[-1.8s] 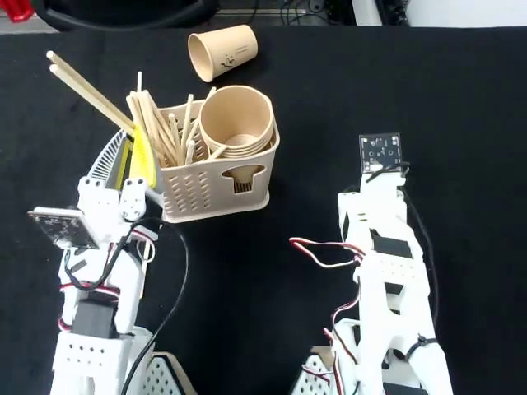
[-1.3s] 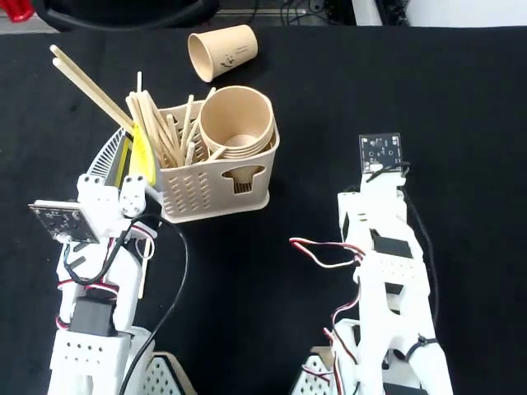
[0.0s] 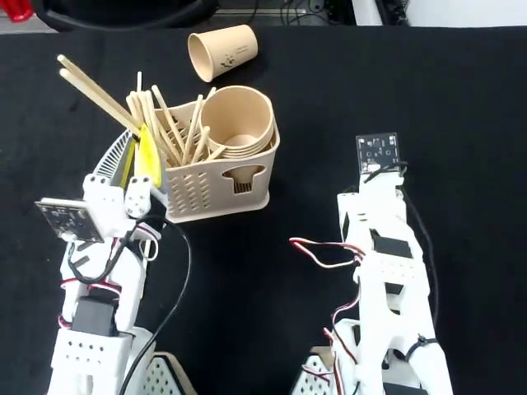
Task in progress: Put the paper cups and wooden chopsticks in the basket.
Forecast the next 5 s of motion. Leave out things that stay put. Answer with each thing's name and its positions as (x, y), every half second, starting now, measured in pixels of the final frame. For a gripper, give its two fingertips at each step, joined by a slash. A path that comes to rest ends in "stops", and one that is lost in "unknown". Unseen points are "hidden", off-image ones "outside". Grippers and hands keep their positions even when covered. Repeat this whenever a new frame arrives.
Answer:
wooden chopstick: (124, 114) (156, 152) (162, 160) (162, 160) (163, 159) (165, 159) (167, 159) (167, 159) (165, 158) (164, 155) (163, 154)
wooden chopstick: (124, 122) (159, 164) (166, 172) stops
wooden chopstick: (137, 128) (137, 128) (137, 128) (137, 128) (139, 127) (142, 127) (145, 127) (146, 127) (147, 127) hidden (77, 83)
left gripper: (132, 130)/(144, 125) (142, 128)/(158, 126) (115, 126)/(132, 126) (79, 124)/(97, 125) (76, 124)/(97, 126) (96, 126)/(119, 126) (116, 127)/(142, 127) (131, 127)/(150, 127) (130, 122)/(138, 121) (98, 105)/(107, 103) (74, 88)/(84, 85)

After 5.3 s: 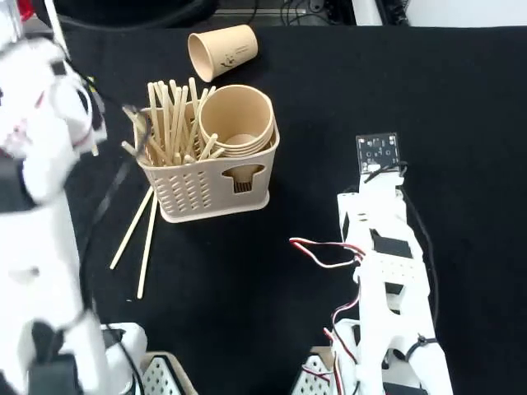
wooden chopstick: (70, 72) (119, 80) (171, 181) (223, 282) (234, 302) (234, 302) (234, 302) (234, 302) (234, 302) (236, 303) (225, 300)
left gripper: (70, 86)/(80, 83) (126, 102)/(137, 100) (117, 117)/(136, 113) (107, 132)/(134, 126) (94, 182)/(117, 176) (81, 240)/(97, 235) (73, 275)/(84, 271) stops
right gripper: (362, 197)/(372, 197) (362, 197)/(372, 197) (362, 197)/(372, 197) (362, 197)/(372, 197) (320, 223)/(334, 217) (267, 254)/(286, 242) (226, 276)/(250, 258) (219, 279)/(243, 263) (218, 279)/(233, 269) (216, 278)/(225, 272) (201, 277)/(210, 271)

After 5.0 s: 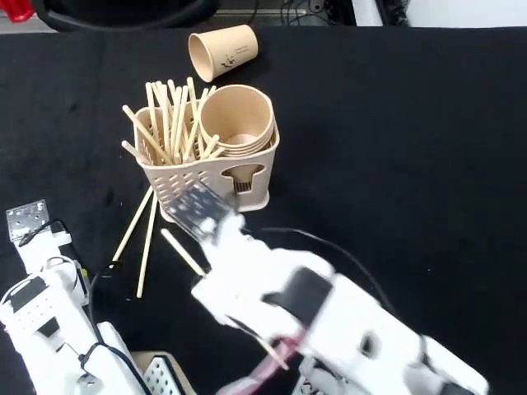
wooden chopstick: (225, 300) (171, 204) (212, 134) (213, 121) (209, 113) (188, 138) (184, 143) (184, 143) (184, 144) (182, 147) (178, 155)
stack of paper cups: (237, 133) (237, 133) (237, 133) (237, 133) (237, 133) (237, 133) (237, 133) (237, 133) (236, 133) (235, 137) (232, 147)
left gripper: (74, 276)/(86, 272) (74, 276)/(86, 272) (74, 276)/(86, 272) (74, 276)/(86, 272) (74, 276)/(86, 272) (74, 276)/(86, 272) (78, 273)/(92, 268) (94, 250)/(114, 249) (114, 223)/(140, 226) (126, 217)/(156, 223) (128, 236)/(160, 245)
right gripper: (201, 277)/(210, 271) (161, 205)/(175, 197) (204, 128)/(217, 121) (208, 108)/(222, 103) (208, 94)/(221, 89) (190, 118)/(220, 96) (212, 104)/(261, 80) (262, 125)/(299, 108) (316, 158)/(335, 149) (348, 178)/(356, 175) (348, 179)/(356, 176)

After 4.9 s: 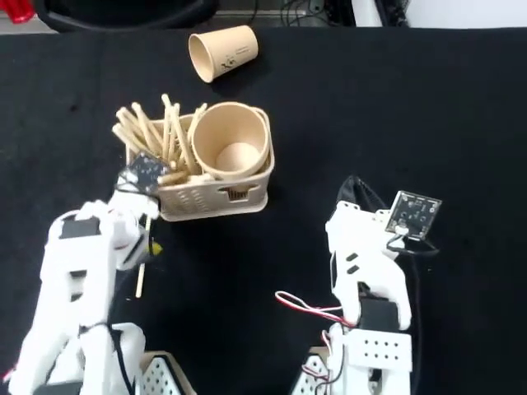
wooden chopstick: (156, 162) (159, 162) (161, 158) (162, 151) stops
wooden chopstick: (161, 170) (161, 168) (163, 164) (164, 158) stops
left gripper: (129, 239)/(161, 249) (123, 224)/(154, 228) (114, 225)/(144, 224) (103, 267)/(132, 271) (121, 274)/(150, 280) (136, 275)/(157, 280) (136, 275)/(150, 280) (131, 268)/(146, 271) (126, 261)/(142, 262) (124, 251)/(139, 252) (124, 243)/(137, 243)
right gripper: (348, 179)/(356, 176) (348, 179)/(356, 176) (348, 179)/(356, 176) (348, 179)/(356, 176) (348, 179)/(356, 176) (348, 179)/(356, 176) (348, 179)/(356, 176) (347, 179)/(357, 177) (346, 179)/(357, 178) (344, 167)/(367, 166) (326, 146)/(363, 144)

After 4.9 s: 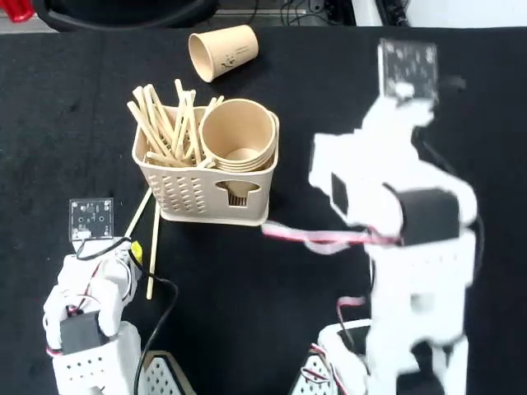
wooden chopstick: (162, 151) (162, 151) (181, 146) (200, 141) (219, 136) (238, 134) (241, 135) stops
wooden chopstick: (164, 158) (164, 158) (183, 153) (202, 148) (221, 142) (239, 140) (243, 141) stops
wooden chopstick: (182, 146) (182, 146) (200, 142) (217, 137) (235, 132) (253, 131) stops
wooden chopstick: (142, 206) (142, 206) (142, 206) (142, 206) (142, 206) (142, 206) (142, 206) (142, 206) (142, 206) (147, 209) (152, 212)
beige plastic basket: (207, 165) (207, 165) (226, 163) (245, 161) (263, 160) (283, 156) stops
stack of paper cups: (238, 146) (238, 146) (258, 143) (278, 139) (298, 135) (319, 134) (322, 135) stops
left gripper: (124, 243)/(137, 243) (125, 244)/(137, 244) (125, 244)/(137, 244) (125, 244)/(137, 244) (125, 244)/(137, 244) (125, 244)/(137, 244) (129, 233)/(147, 236) (134, 219)/(159, 225) (138, 206)/(171, 215) (143, 209)/(160, 217) (145, 207)/(158, 214)
right gripper: (342, 150)/(379, 148) (262, 132)/(301, 125) (284, 132)/(314, 127) (307, 132)/(327, 129) (329, 132)/(340, 132) (349, 130)/(362, 131) (366, 161)/(382, 162) (383, 200)/(401, 201) (399, 239)/(420, 240) (383, 261)/(396, 262) (380, 267)/(390, 268)

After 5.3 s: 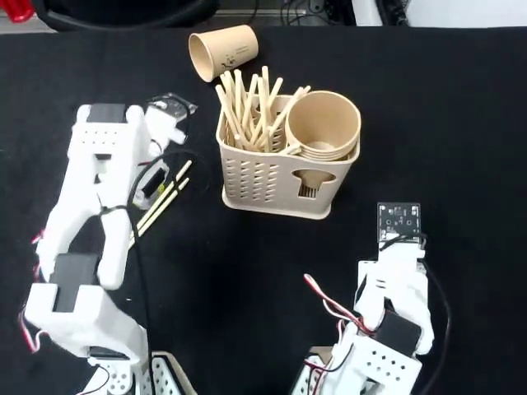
wooden chopstick: (150, 211) (146, 209) (142, 207) (142, 208) (142, 208) (137, 196) (124, 161) (153, 125) (183, 88) (210, 78) (232, 110)
wooden chopstick: (146, 225) (143, 222) (141, 219) (139, 220) (138, 218) (134, 204) (122, 168) (153, 132) (185, 96) (211, 86) (232, 114)
left gripper: (138, 201)/(152, 207) (137, 212)/(150, 220) (136, 219)/(150, 229) (135, 211)/(152, 222) (135, 207)/(150, 217) (132, 199)/(140, 204) (121, 162)/(130, 165) (144, 117)/(154, 116) (167, 72)/(179, 67) (191, 56)/(206, 50) (216, 84)/(236, 83)

